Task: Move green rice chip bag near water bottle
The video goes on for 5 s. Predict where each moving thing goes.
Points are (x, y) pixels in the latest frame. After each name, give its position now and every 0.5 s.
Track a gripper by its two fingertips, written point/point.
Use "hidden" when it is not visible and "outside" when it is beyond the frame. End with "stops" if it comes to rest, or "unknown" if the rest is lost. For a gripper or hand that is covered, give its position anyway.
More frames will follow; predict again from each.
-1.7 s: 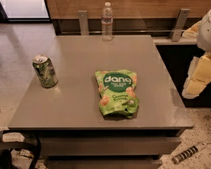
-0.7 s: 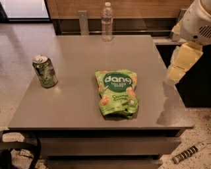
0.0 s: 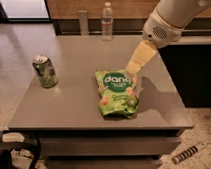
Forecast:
robot gripper with yellow fingers: (128, 76)/(139, 63) (114, 84)/(129, 70) (107, 89)/(127, 73) (103, 92)/(130, 76) (103, 95)/(136, 80) (106, 99)/(136, 85) (109, 100)/(132, 88) (110, 100)/(129, 90) (110, 100)/(127, 90) stops

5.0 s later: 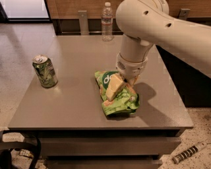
green rice chip bag: (118, 93) (132, 75) (146, 58) (148, 46) (149, 31) (148, 28) (146, 25) (141, 20) (142, 18) (143, 23) (143, 26)
robot gripper with yellow fingers: (110, 100)/(127, 90) (124, 82)/(141, 73) (138, 63)/(155, 55) (141, 52)/(157, 44) (142, 39)/(158, 32) (142, 36)/(157, 28) (140, 33)/(154, 26) (136, 28)/(149, 22) (136, 25)/(148, 20) (138, 29)/(149, 25) (138, 31)/(150, 27)

